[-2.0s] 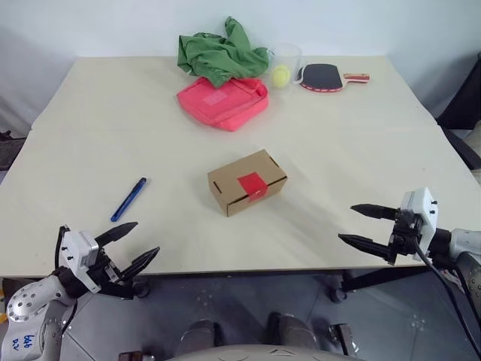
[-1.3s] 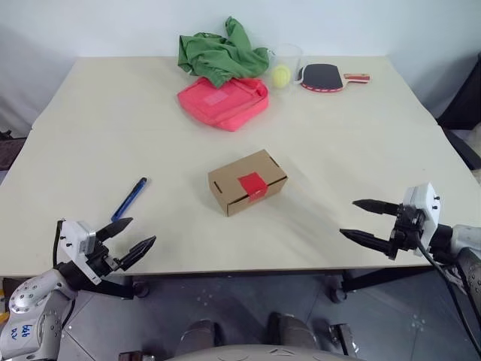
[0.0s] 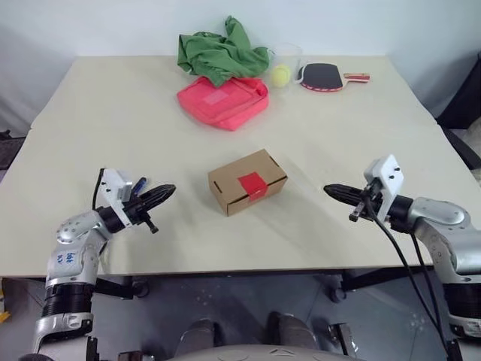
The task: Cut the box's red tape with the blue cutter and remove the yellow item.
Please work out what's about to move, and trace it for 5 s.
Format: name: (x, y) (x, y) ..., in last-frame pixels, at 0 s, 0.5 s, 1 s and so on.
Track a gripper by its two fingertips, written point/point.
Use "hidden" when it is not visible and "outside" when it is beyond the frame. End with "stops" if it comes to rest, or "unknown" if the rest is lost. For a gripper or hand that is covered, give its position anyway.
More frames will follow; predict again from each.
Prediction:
cardboard box with red tape: (247, 182) (247, 182) (245, 179) (247, 183) (242, 185) (240, 187) stops
left gripper: (174, 186)/(176, 188) (201, 162)/(202, 164) (213, 172)/(213, 176) (222, 196)/(222, 199) (215, 188)/(216, 192) (197, 167)/(197, 169) (207, 161)/(208, 163) (209, 161)/(209, 164) (182, 156)/(190, 164) (140, 151)/(158, 169) (112, 169)/(137, 188)
right gripper: (324, 187)/(324, 190) (294, 190)/(294, 193) (276, 178)/(275, 180) (268, 161)/(268, 164) (266, 147)/(265, 150) (279, 147)/(278, 150) (279, 187)/(279, 189) (277, 192)/(276, 195) (292, 185)/(290, 198) (311, 179)/(305, 209) (311, 174)/(307, 211)

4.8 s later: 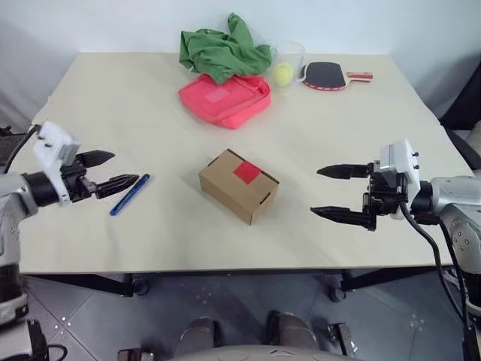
blue cutter: (129, 196) (129, 196) (129, 196) (129, 196) (128, 197) (131, 202) (183, 223) (195, 237) (194, 240) (194, 244) (194, 246)
left gripper: (115, 154)/(139, 176) (107, 191)/(135, 205) (114, 197)/(140, 211) (113, 204)/(138, 218) (115, 212)/(126, 220) (117, 220)/(119, 222) (159, 234)/(159, 239) (171, 235)/(170, 241) (171, 237)/(170, 244) (171, 240)/(169, 247) (171, 241)/(169, 249)
right gripper: (316, 172)/(310, 209) (302, 176)/(301, 215) (305, 159)/(307, 200) (306, 152)/(309, 193) (307, 150)/(309, 192) (309, 148)/(311, 190) (291, 169)/(289, 213) (259, 214)/(259, 217) (244, 224)/(244, 228) (229, 234)/(229, 239) (220, 240)/(220, 245)

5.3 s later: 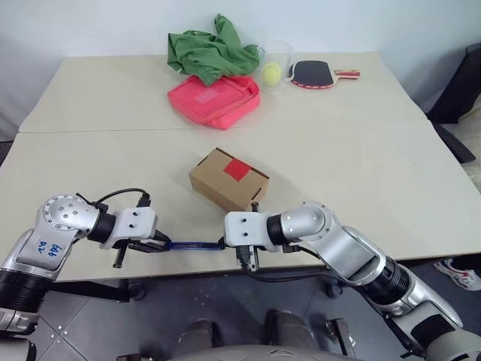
blue cutter: (194, 246) (190, 250) (190, 251) (192, 250) (192, 250) (192, 250) (192, 250) (193, 250) (193, 250) (195, 236) (200, 200)
left gripper: (171, 241)/(169, 249) (167, 245)/(164, 253) (166, 246)/(164, 254) (168, 245)/(165, 253) (168, 245)/(165, 253) (168, 245)/(166, 253) (168, 245)/(166, 253) (169, 245)/(166, 253) (169, 245)/(167, 253) (171, 233)/(170, 241) (176, 204)/(177, 211)
right gripper: (219, 241)/(219, 245) (219, 244)/(219, 250) (217, 245)/(217, 251) (216, 245)/(216, 251) (216, 245)/(216, 251) (215, 246)/(215, 252) (214, 247)/(215, 253) (200, 247)/(201, 253) (186, 247)/(187, 253) (201, 220)/(197, 235) (250, 154)/(236, 190)

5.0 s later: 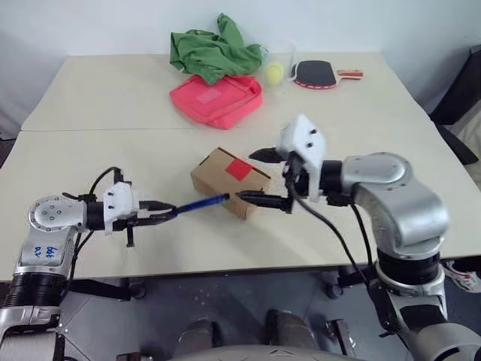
blue cutter: (200, 205) (205, 158) (220, 156) (221, 158) (222, 160) (221, 162) (228, 156) (239, 148) (250, 139) (258, 139) (260, 139)
left gripper: (177, 208)/(177, 214) (180, 165)/(183, 174) (194, 157)/(196, 167) (195, 158)/(196, 168) (196, 159)/(197, 169) (197, 160)/(197, 170) (190, 149)/(194, 164) (174, 131)/(187, 155) (159, 114)/(179, 146) (176, 134)/(190, 158) (192, 152)/(200, 166)
right gripper: (248, 156)/(235, 194) (264, 122)/(240, 146) (252, 118)/(227, 132) (245, 135)/(224, 149) (238, 152)/(221, 167) (227, 153)/(220, 160) (232, 147)/(227, 151) (245, 139)/(241, 143) (258, 131)/(255, 135) (265, 131)/(261, 136) (267, 131)/(263, 136)

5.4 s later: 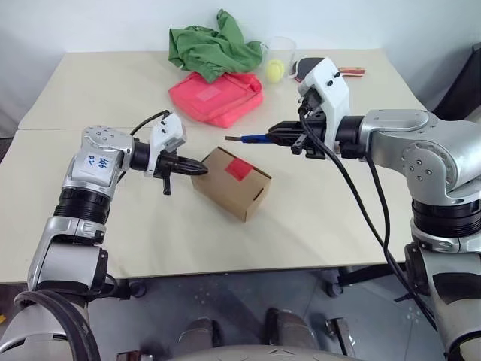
blue cutter: (262, 139) (260, 144) (257, 147) (260, 150) (265, 153) (274, 160) (291, 151) (315, 142) (336, 163) (350, 183) (351, 183)
left gripper: (207, 168)/(208, 172) (208, 169)/(209, 172) (209, 168)/(210, 171) (211, 167)/(211, 171) (213, 167)/(213, 171) (213, 167)/(214, 171) (214, 167)/(216, 170) (216, 167)/(217, 170) stops
right gripper: (268, 131)/(265, 136) (265, 135)/(263, 141) (262, 139)/(260, 145) (264, 142)/(263, 148) (267, 145)/(266, 151) (276, 151)/(276, 157) (297, 139)/(297, 146) (325, 133)/(320, 140) (346, 164)/(332, 172) (361, 191)/(339, 199) (365, 156)/(336, 178)

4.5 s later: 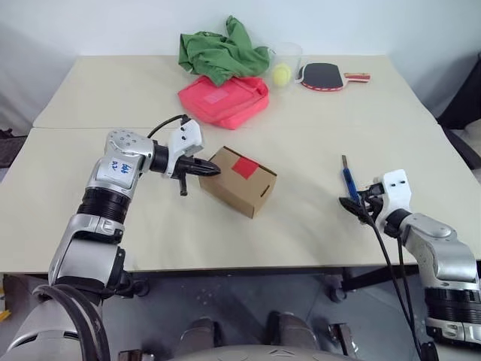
cardboard box with red tape: (236, 182) (236, 182) (236, 182) (232, 181) (232, 181) (229, 186) (226, 188) (223, 190) (220, 191) (223, 191) (225, 191)
left gripper: (219, 168)/(221, 172) (218, 168)/(219, 172) (195, 165)/(195, 168) (186, 197)/(186, 200) (201, 200)/(202, 202) (203, 178)/(204, 180) (202, 175)/(203, 178) (202, 172)/(202, 175) (205, 168)/(205, 171) (202, 178)/(202, 181) (199, 188)/(200, 191)
right gripper: (361, 191)/(339, 199) (365, 156)/(336, 178) (331, 156)/(330, 159) (294, 161)/(294, 163) (266, 168)/(266, 171) (260, 196)/(260, 200) (266, 188)/(266, 192) (272, 181)/(272, 183) (278, 175)/(277, 178) (271, 181)/(270, 183) (263, 186)/(263, 189)

